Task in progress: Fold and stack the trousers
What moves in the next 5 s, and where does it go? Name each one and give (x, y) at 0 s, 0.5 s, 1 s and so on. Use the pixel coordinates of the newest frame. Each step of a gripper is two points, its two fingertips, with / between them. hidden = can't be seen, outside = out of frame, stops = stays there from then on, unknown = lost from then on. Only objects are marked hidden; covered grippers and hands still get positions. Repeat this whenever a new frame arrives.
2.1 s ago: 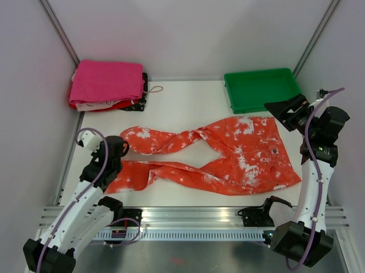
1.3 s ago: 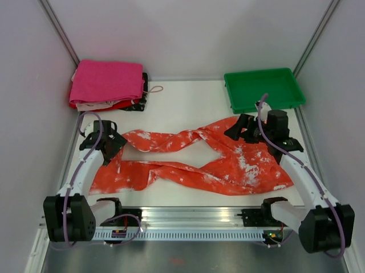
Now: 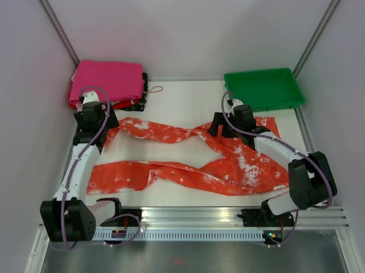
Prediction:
robot's left gripper: (91, 126)/(111, 119) (103, 142)/(119, 129) (107, 150)/(117, 134) (105, 154)/(111, 137) (111, 151)/(114, 134) (105, 135)/(105, 135) (93, 139)/(100, 128) (91, 132)/(98, 121) (100, 138)/(101, 137) (92, 144)/(92, 142) (98, 142)/(98, 142)
robot's right gripper: (208, 131)/(224, 131) (194, 135)/(208, 134) (206, 151)/(206, 151) (213, 163)/(213, 163) (213, 163)/(213, 163) (211, 164)/(211, 164) (199, 139)/(215, 137) (235, 130)/(247, 134) (254, 137)/(254, 137) (263, 137)/(263, 137) (266, 136)/(266, 136)

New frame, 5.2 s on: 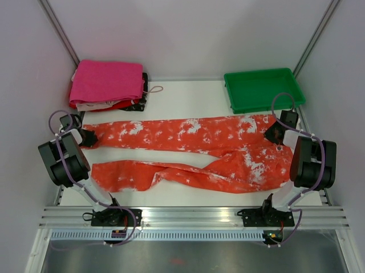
robot's left gripper: (97, 140)/(97, 140) (98, 131)/(98, 131) (97, 130)/(103, 120) (98, 156)/(107, 140) (107, 189)/(112, 170) (106, 185)/(109, 174) (90, 170)/(90, 170) (89, 139)/(89, 139) (80, 149)/(90, 130) (127, 145)/(143, 134) (128, 149)/(140, 140)
robot's right gripper: (266, 136)/(266, 136) (268, 128)/(268, 128) (278, 126)/(278, 126) (269, 106)/(281, 113) (260, 124)/(271, 131) (261, 126)/(272, 133) (260, 132)/(271, 140) (252, 141)/(261, 147) (243, 147)/(251, 153) (241, 145)/(249, 150) (241, 145)/(249, 151)

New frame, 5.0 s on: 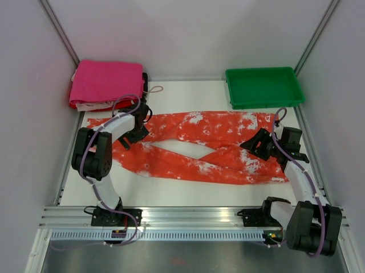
red and white tie-dye trousers: (202, 146) (202, 146) (205, 144) (206, 146) (205, 146) (205, 146) (205, 146) (204, 147) (202, 149) (199, 153) (196, 155)
robot's left gripper: (128, 149)/(140, 139) (132, 141)/(132, 141) (117, 132)/(117, 132) (109, 163)/(109, 161) (91, 168)/(93, 150) (96, 146)/(115, 136) (99, 141)/(117, 134) (98, 131)/(98, 131) (89, 143)/(89, 143) (82, 168)/(83, 157) (73, 162)/(79, 141)
robot's right gripper: (241, 145)/(249, 150) (241, 146)/(249, 152) (241, 148)/(250, 153) (241, 154)/(249, 158) (236, 155)/(243, 158) (225, 153)/(232, 156) (224, 154)/(231, 157) (224, 153)/(232, 156) (225, 156)/(233, 159) (223, 161)/(230, 164) (198, 168)/(202, 167)

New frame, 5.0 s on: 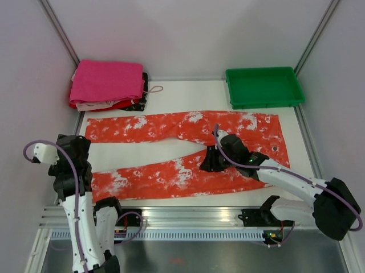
red and white tie-dye trousers: (196, 155) (195, 156) (195, 156) (195, 155) (195, 153) (195, 151) (196, 150) (196, 150) (198, 150) (200, 148) (200, 148)
robot's left gripper: (74, 163)/(79, 142) (92, 163)/(98, 152) (108, 175)/(108, 175) (111, 181)/(111, 181) (109, 170)/(109, 170) (111, 155)/(111, 155) (120, 128)/(129, 121) (114, 138)/(127, 128) (103, 142)/(113, 131) (109, 127)/(113, 124) (109, 131)/(109, 130)
robot's right gripper: (200, 168)/(205, 167) (185, 177)/(185, 177) (183, 163)/(183, 163) (184, 158)/(184, 158) (185, 148)/(185, 148) (234, 119)/(234, 119) (260, 139)/(260, 139) (270, 139)/(270, 139) (278, 141)/(278, 141) (282, 135)/(282, 135) (284, 136)/(284, 136)

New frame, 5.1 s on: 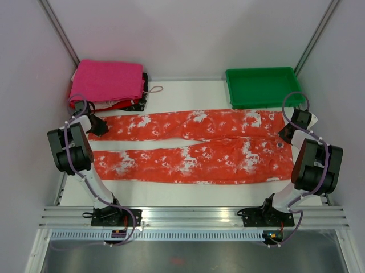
robot's left gripper: (108, 131)/(108, 131) (101, 129)/(101, 129) (75, 118)/(87, 102) (91, 154)/(101, 136) (96, 161)/(105, 143) (93, 167)/(103, 148) (93, 181)/(100, 161) (99, 192)/(103, 175) (93, 187)/(96, 173) (95, 183)/(97, 168) (95, 171)/(95, 171)
robot's right gripper: (284, 136)/(284, 136) (284, 134)/(284, 134) (281, 105)/(297, 115) (291, 143)/(301, 162) (285, 166)/(291, 186) (281, 169)/(285, 187) (283, 173)/(284, 175) (282, 172)/(282, 172) stops

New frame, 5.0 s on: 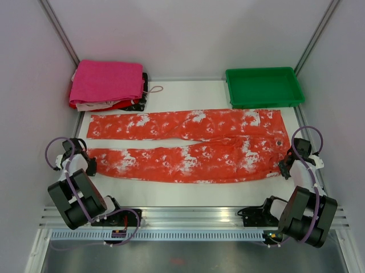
red and white tie-dye trousers: (200, 147) (199, 140) (196, 133) (199, 130) (200, 128) (199, 127) (199, 128) (198, 128) (201, 127) stops
robot's left gripper: (95, 172)/(95, 171) (86, 168)/(86, 168) (76, 149)/(76, 149) (83, 129)/(83, 129) (86, 116)/(86, 116) (85, 117)/(85, 117) (83, 126)/(83, 126) (89, 123)/(89, 123) (82, 119)/(88, 111) (75, 112)/(87, 98) (105, 126)/(105, 126)
robot's right gripper: (282, 171)/(282, 171) (291, 155)/(291, 155) (294, 130)/(294, 130) (287, 118)/(287, 119) (279, 108)/(279, 108) (277, 111)/(278, 111) (278, 112)/(278, 112) (274, 114)/(274, 114) (276, 108)/(279, 112) (278, 90)/(291, 100) (273, 120)/(273, 120)

